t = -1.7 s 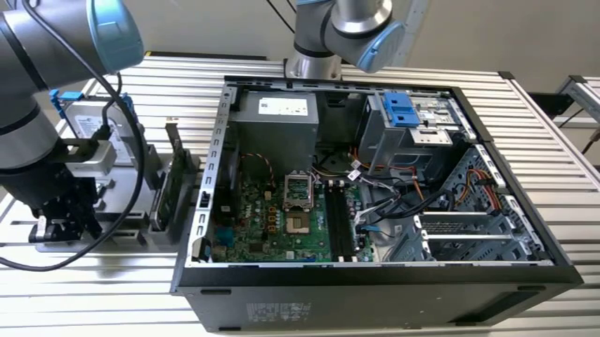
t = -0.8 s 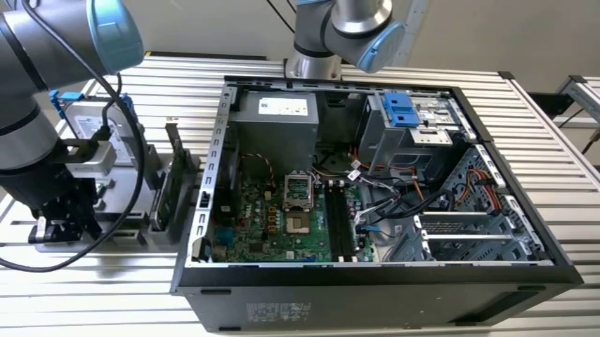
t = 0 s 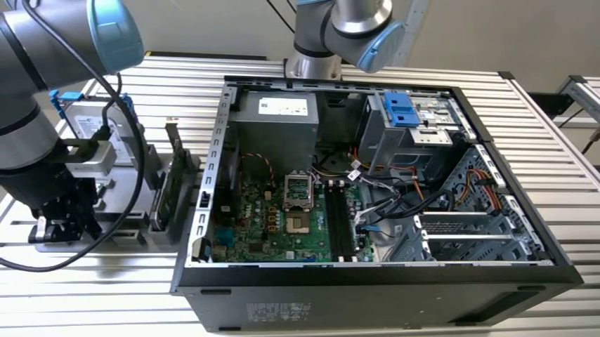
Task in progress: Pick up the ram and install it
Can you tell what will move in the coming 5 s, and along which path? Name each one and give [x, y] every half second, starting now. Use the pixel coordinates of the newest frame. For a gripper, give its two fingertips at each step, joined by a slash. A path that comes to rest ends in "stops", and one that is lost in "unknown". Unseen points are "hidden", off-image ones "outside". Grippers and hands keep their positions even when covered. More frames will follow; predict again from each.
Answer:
gripper: [79, 261]/[100, 213] [94, 240]/[94, 240] stops

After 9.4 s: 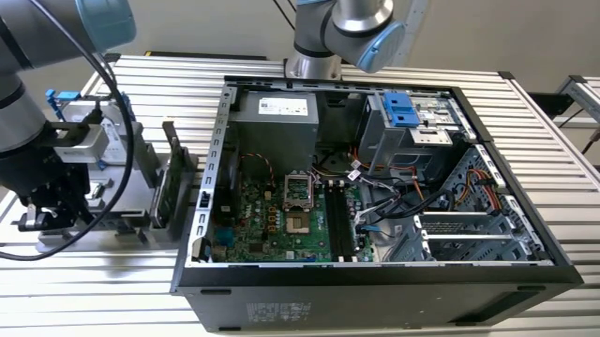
RAM stick: [84, 225] [83, 224] [83, 222] [82, 221] [82, 221] [81, 220] [81, 219] [80, 218] [79, 216] stops
gripper: [87, 229]/[87, 229] [86, 227]/[86, 227] [85, 225]/[85, 225] [85, 225]/[85, 225] [85, 225]/[85, 225] [86, 222]/[86, 222] [87, 220]/[87, 220] [87, 220]/[87, 220] [85, 218]/[85, 218] [84, 216]/[84, 216] [82, 214]/[82, 214]

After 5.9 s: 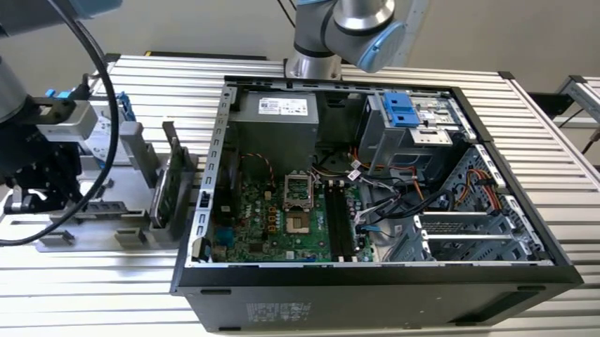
RAM stick: [75, 209] [73, 207] [72, 205] [71, 203] [69, 200] [68, 199] [66, 197] [64, 195] [63, 193] [61, 191] [60, 189]
gripper: [80, 211]/[80, 211] [78, 210]/[78, 210] [77, 208]/[77, 208] [75, 206]/[75, 206] [73, 204]/[73, 204] [72, 202]/[72, 202] [70, 200]/[70, 200] [68, 199]/[68, 199] [67, 197]/[67, 197] stops

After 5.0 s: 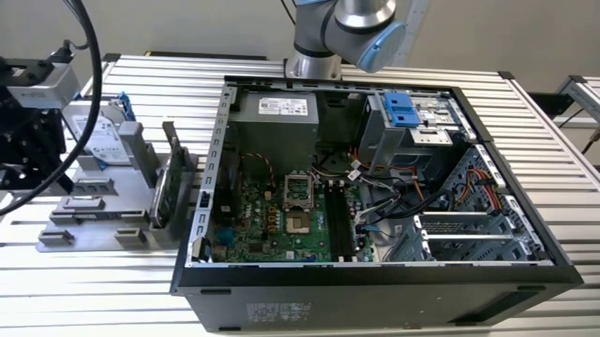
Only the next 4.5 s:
RAM stick: [60, 189] [59, 188] [58, 186] [57, 185] [56, 184] [55, 183] [55, 182] [53, 180] stops
gripper: [64, 193]/[64, 193] [62, 192]/[62, 192] [61, 190]/[61, 190] [61, 190]/[61, 190] [60, 189]/[60, 189] [59, 188]/[59, 188] [58, 186]/[58, 186] [56, 185]/[56, 185] stops

